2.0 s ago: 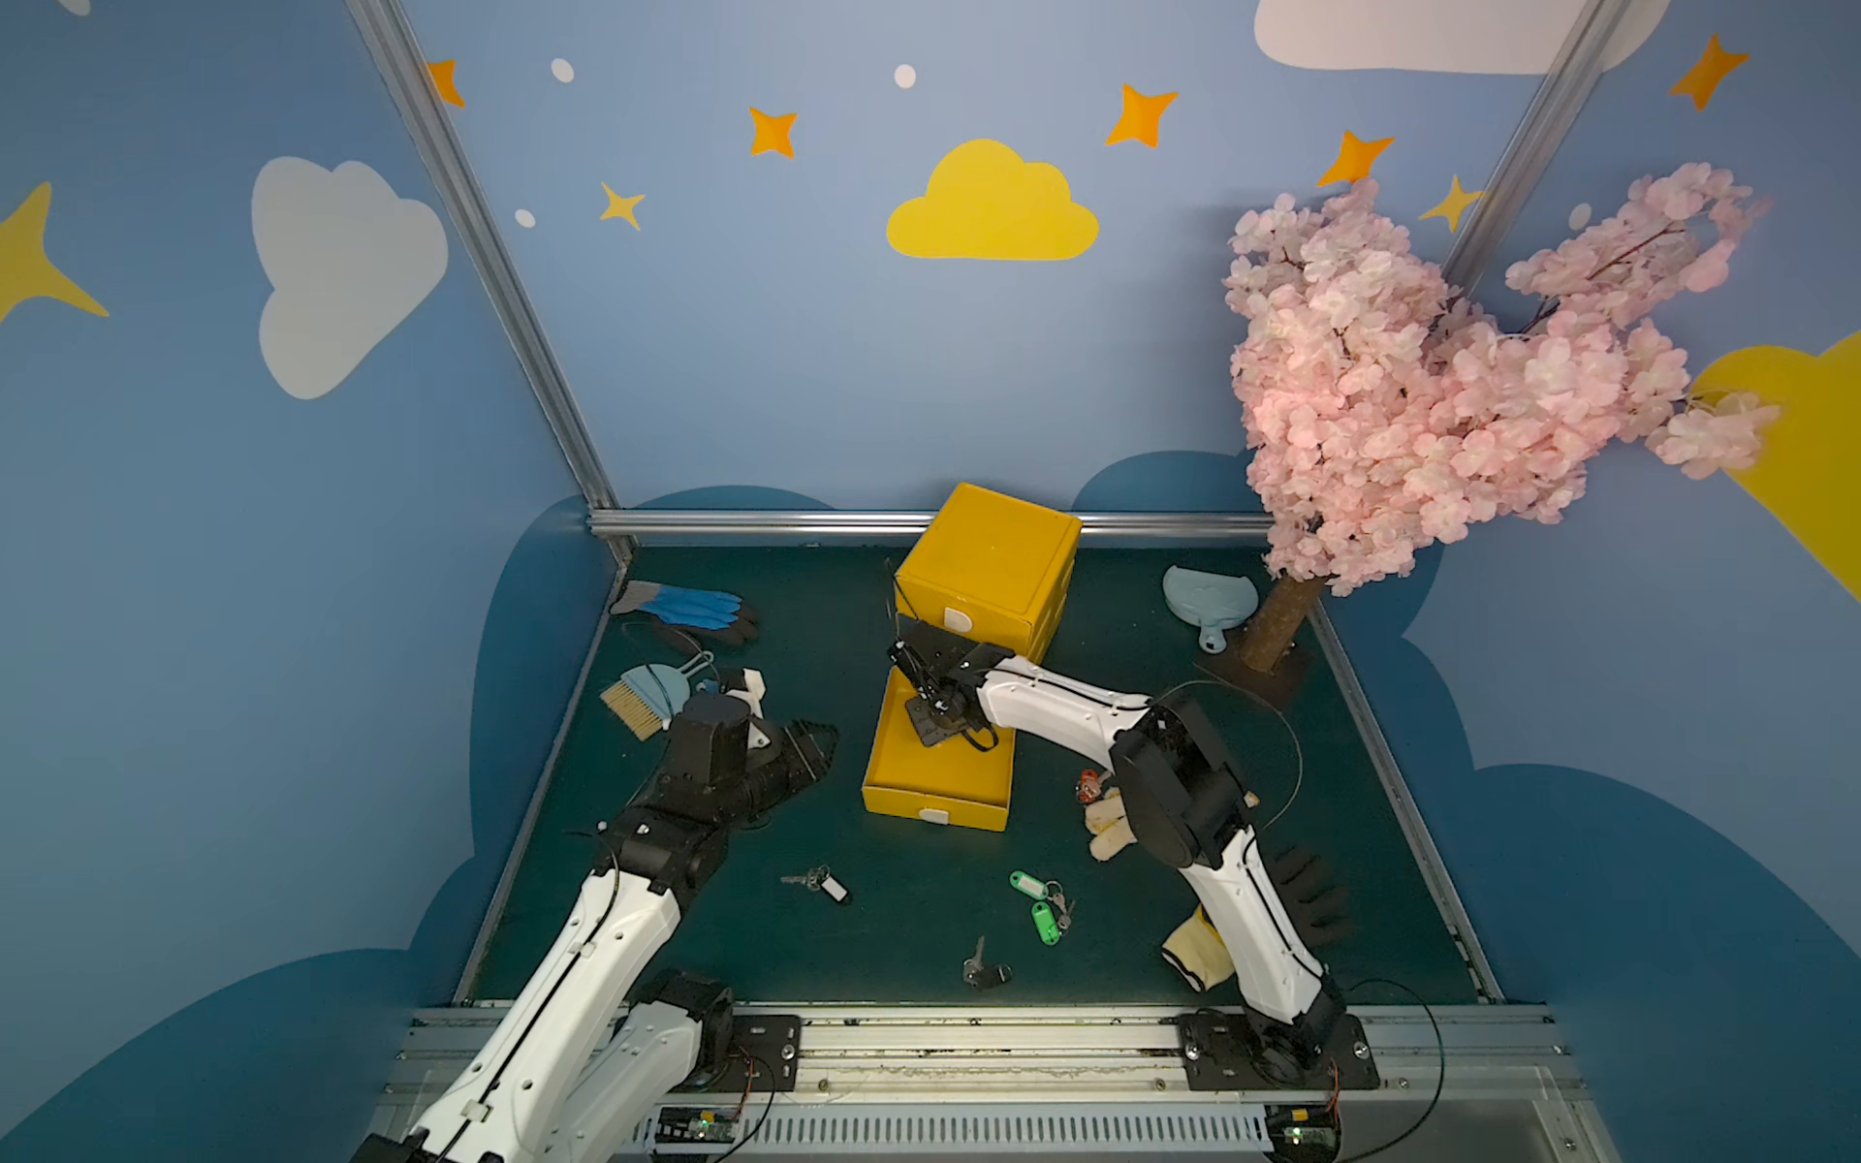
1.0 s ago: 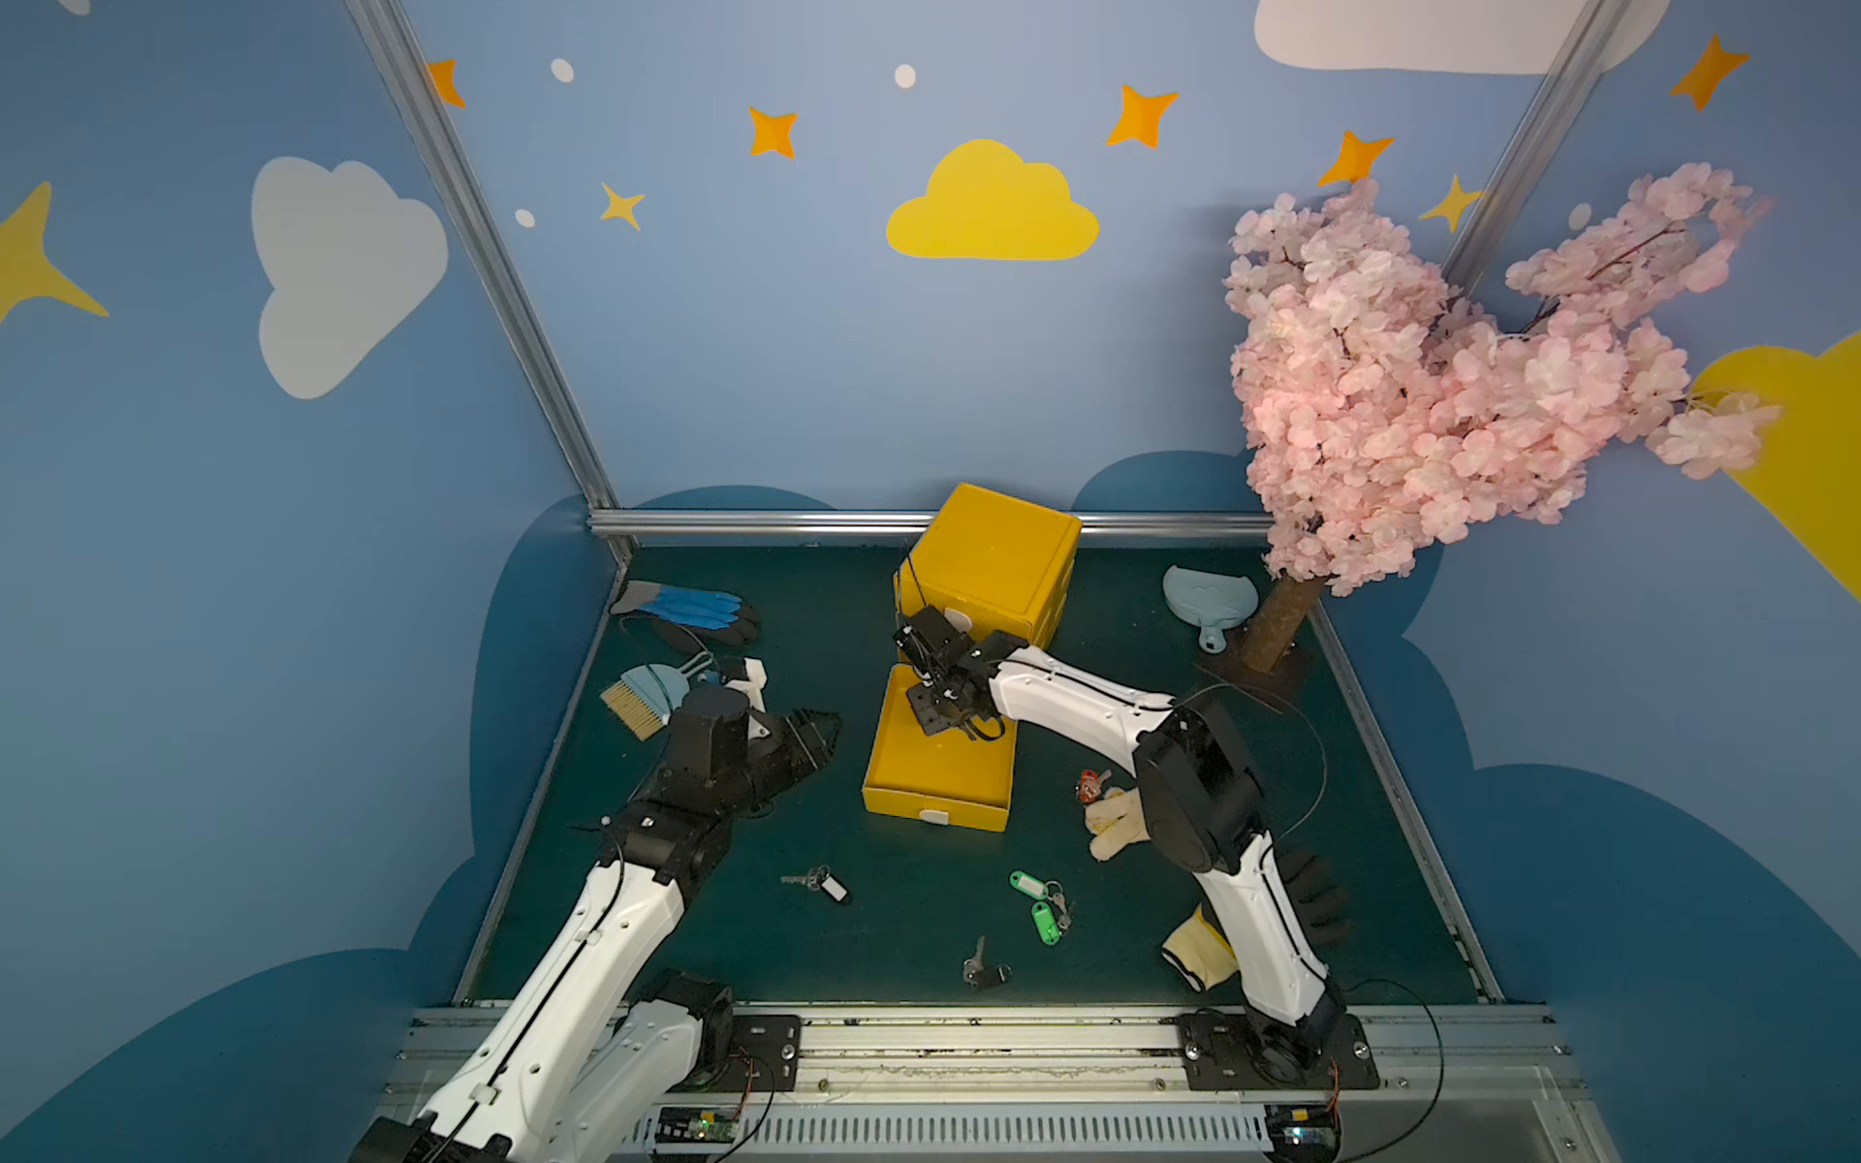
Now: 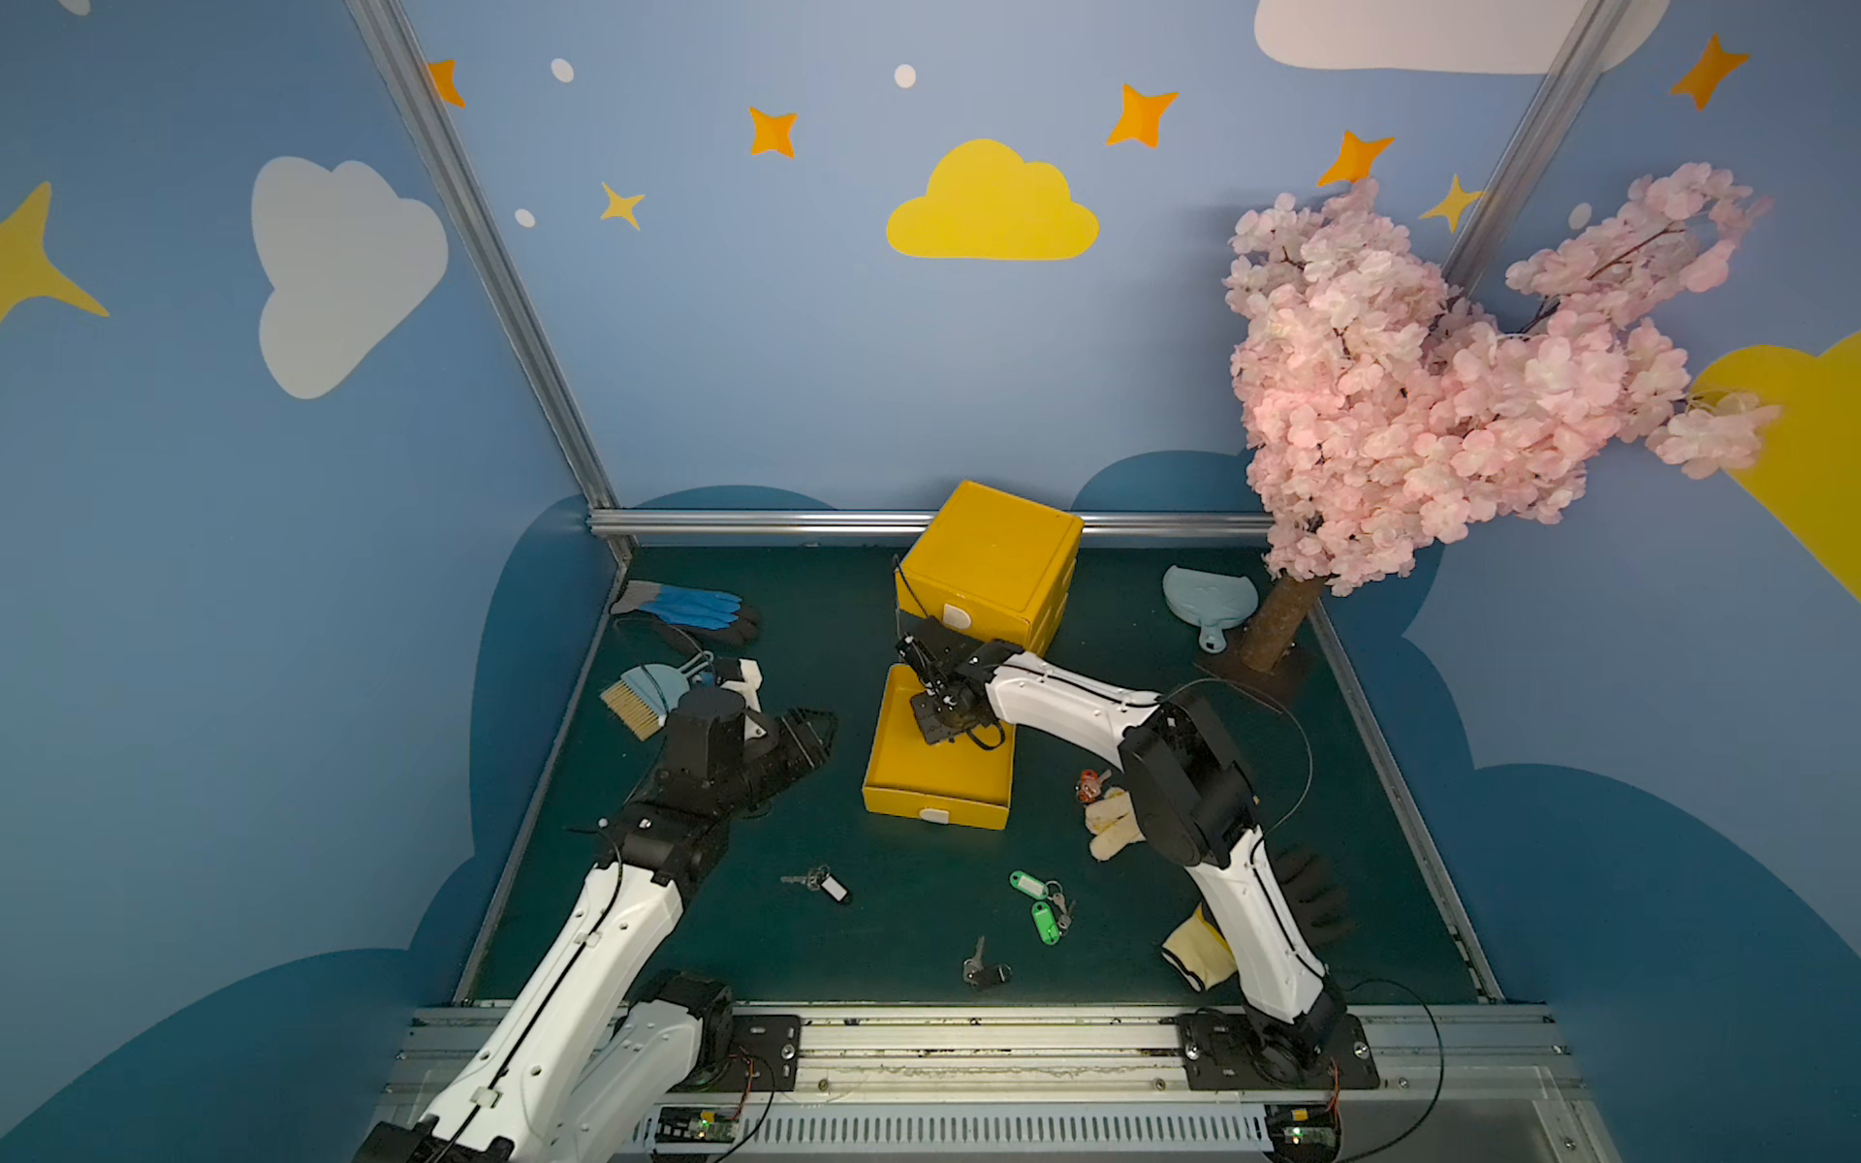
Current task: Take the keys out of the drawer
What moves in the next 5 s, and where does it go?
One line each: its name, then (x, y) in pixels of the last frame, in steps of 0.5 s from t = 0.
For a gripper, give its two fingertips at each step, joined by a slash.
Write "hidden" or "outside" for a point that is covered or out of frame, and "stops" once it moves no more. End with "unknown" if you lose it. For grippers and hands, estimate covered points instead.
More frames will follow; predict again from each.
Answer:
key with red tag: hidden (930, 709) hidden (971, 728) (1027, 709) (1111, 752) (1067, 759) stops
yellow drawer: (942, 741) (942, 741) (942, 741) (942, 741) (942, 741) (943, 740) (943, 719) (935, 688) stops
robot's left gripper: (811, 733)/(836, 719) (810, 734)/(834, 719) (808, 742)/(832, 727) (811, 743)/(835, 729) (832, 753)/(851, 740) (885, 812)/(901, 801) (912, 783)/(928, 770) (895, 747)/(911, 733) (841, 670)/(859, 656) (855, 647)/(873, 637) (859, 662)/(878, 654)
robot's right gripper: (946, 714)/(946, 714) (939, 698)/(954, 692) (922, 709)/(942, 701) (942, 714)/(942, 714) (999, 674)/(999, 673) (1110, 711)/(1130, 710) (1037, 559)/(1057, 557) (1000, 548)/(1015, 548) (1000, 548)/(1015, 548) (997, 560)/(1011, 560) (984, 573)/(997, 573)

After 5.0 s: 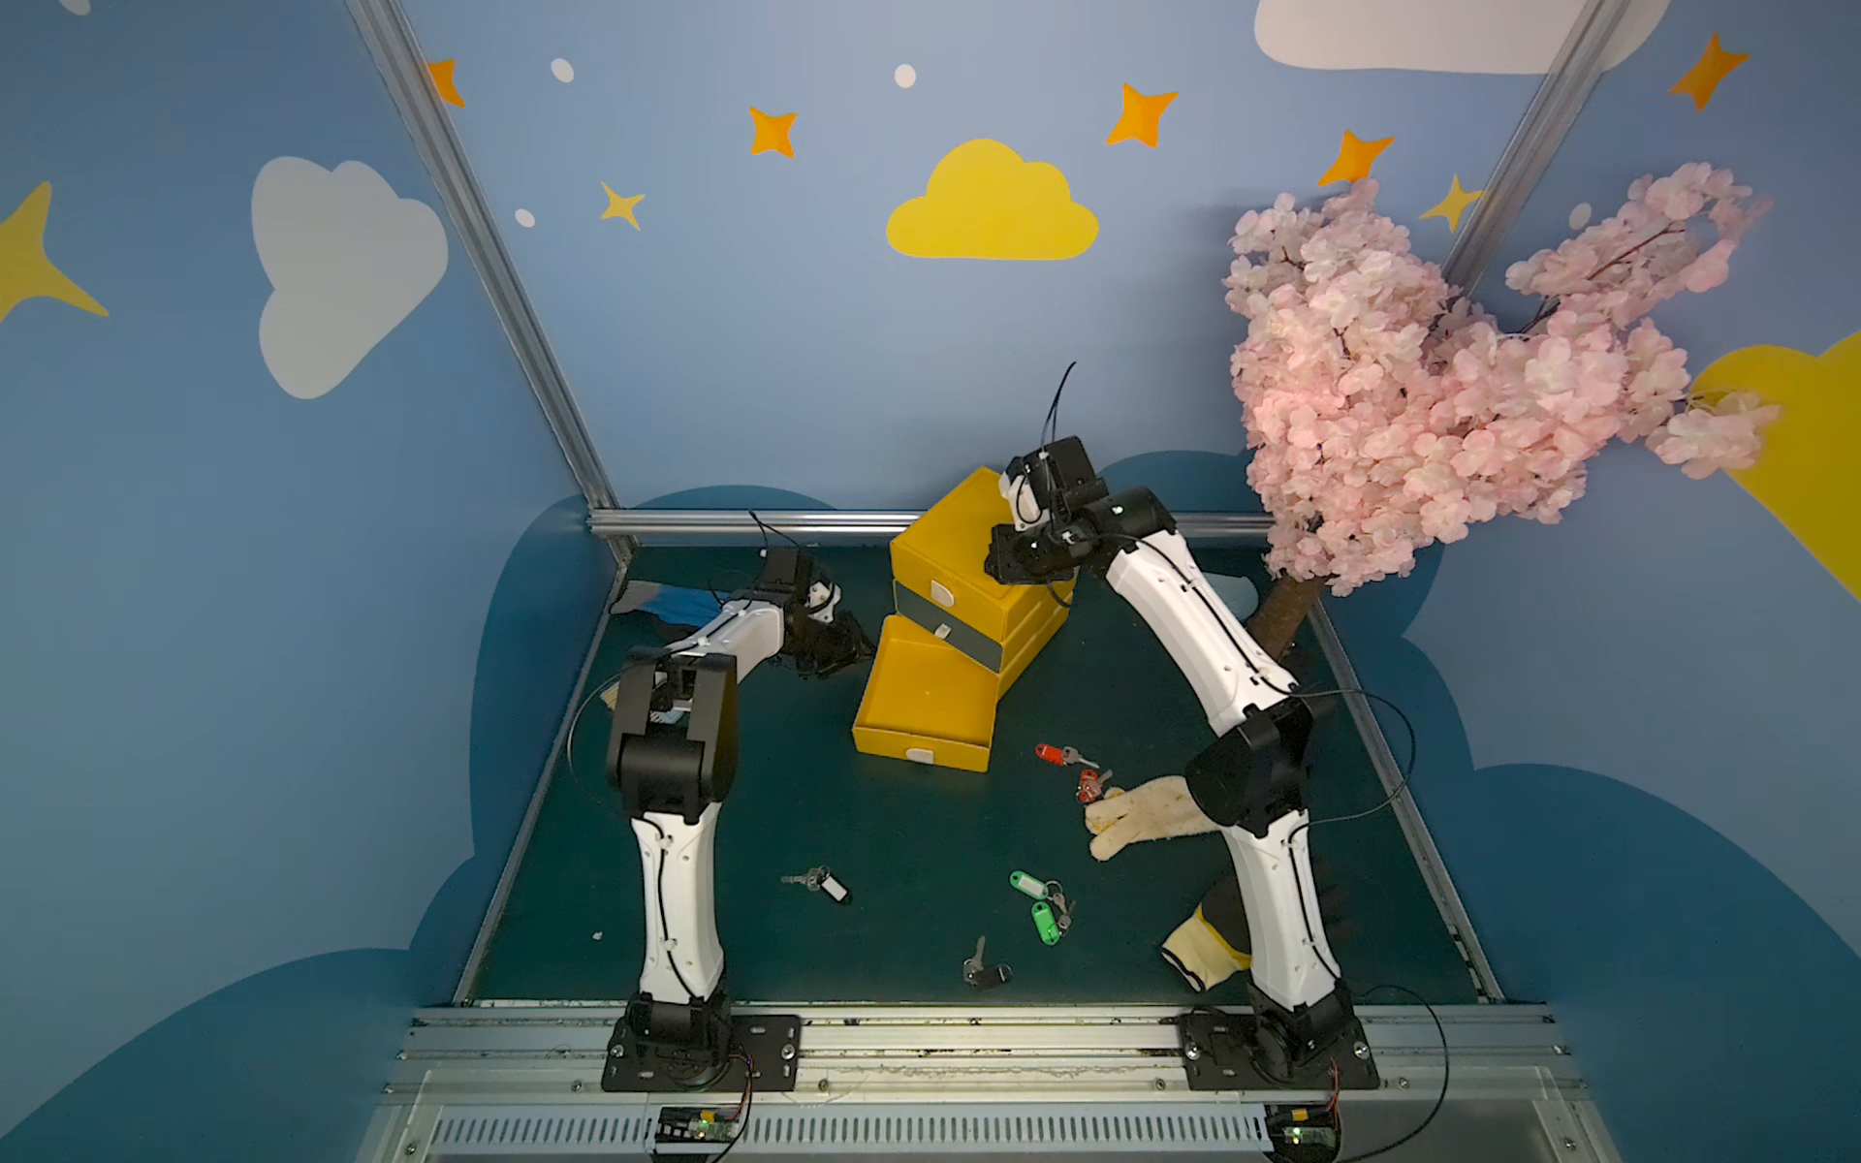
robot's right gripper: (984, 573)/(997, 573) (976, 587)/(990, 587) (973, 593)/(987, 592) (960, 605)/(974, 604) (970, 603)/(986, 602) stops

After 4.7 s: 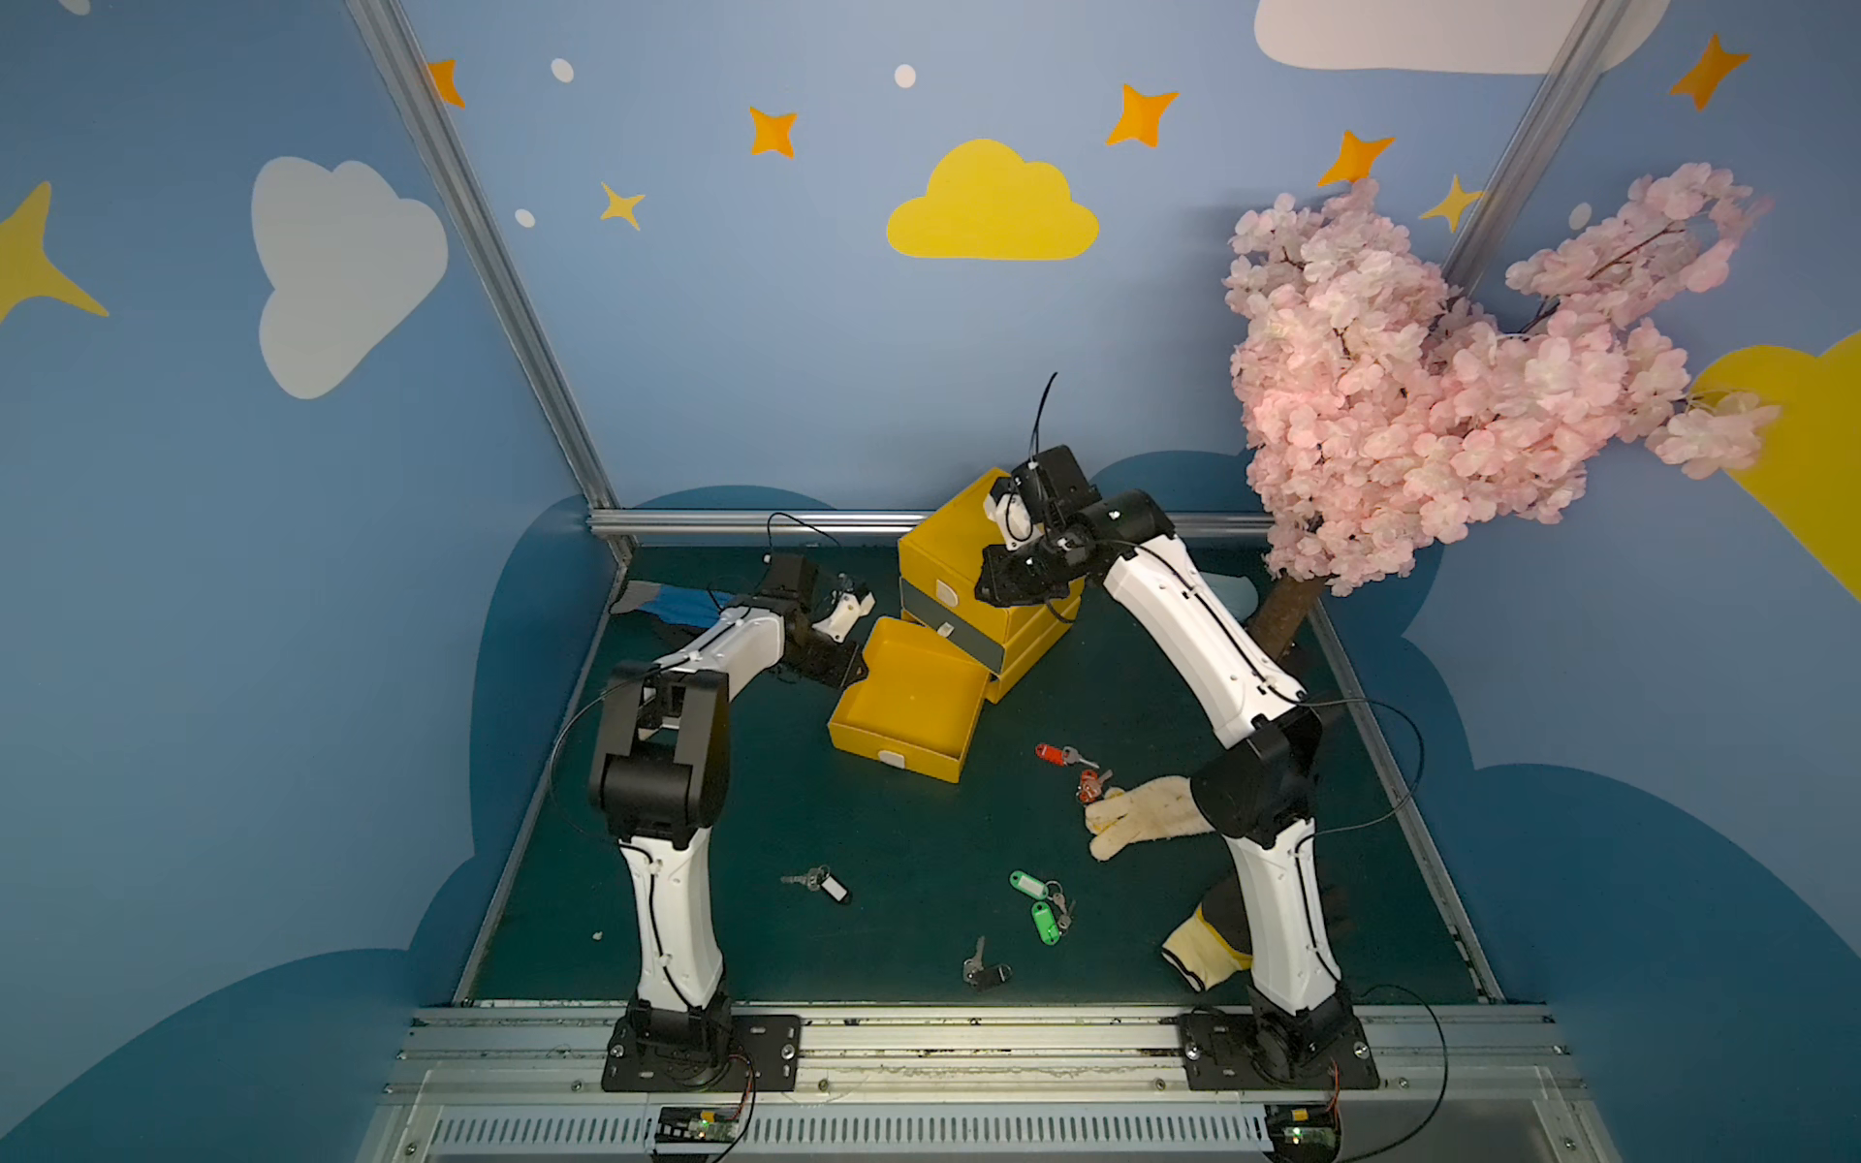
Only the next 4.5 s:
yellow drawer: (910, 698) (907, 702) (904, 707) (906, 707) (916, 698) (958, 657) (990, 629) stops
robot's left gripper: (856, 670)/(864, 673) (862, 658)/(866, 661) (865, 638)/(874, 643) (801, 662)/(816, 661) (840, 763)/(845, 761) (896, 691)/(901, 688) (937, 648)/(941, 644) (748, 598)/(785, 591) (725, 747)/(763, 747) (729, 702)/(787, 707)
robot's right gripper: (980, 600)/(995, 600) (979, 601)/(995, 600) (978, 602)/(993, 601) (975, 600)/(990, 600) (973, 602)/(988, 602) (973, 605)/(987, 604) (972, 602)/(986, 602) (1038, 590)/(1060, 592) (1200, 802)/(1233, 799) (1187, 716)/(1223, 715)

